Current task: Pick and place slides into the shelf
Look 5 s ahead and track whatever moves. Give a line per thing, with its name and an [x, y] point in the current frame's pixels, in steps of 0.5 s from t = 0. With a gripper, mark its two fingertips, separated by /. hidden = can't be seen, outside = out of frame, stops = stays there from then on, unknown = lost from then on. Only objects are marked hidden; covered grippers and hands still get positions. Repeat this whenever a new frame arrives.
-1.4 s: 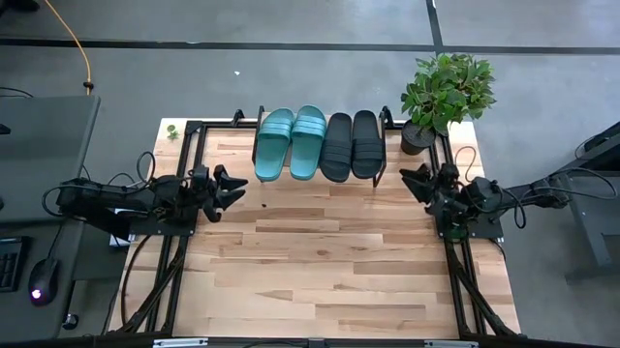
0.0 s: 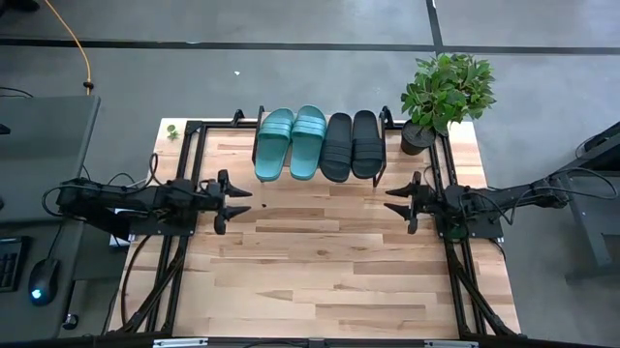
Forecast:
robot's left gripper: [252, 196]/[252, 208] [251, 205]/[250, 217] stops

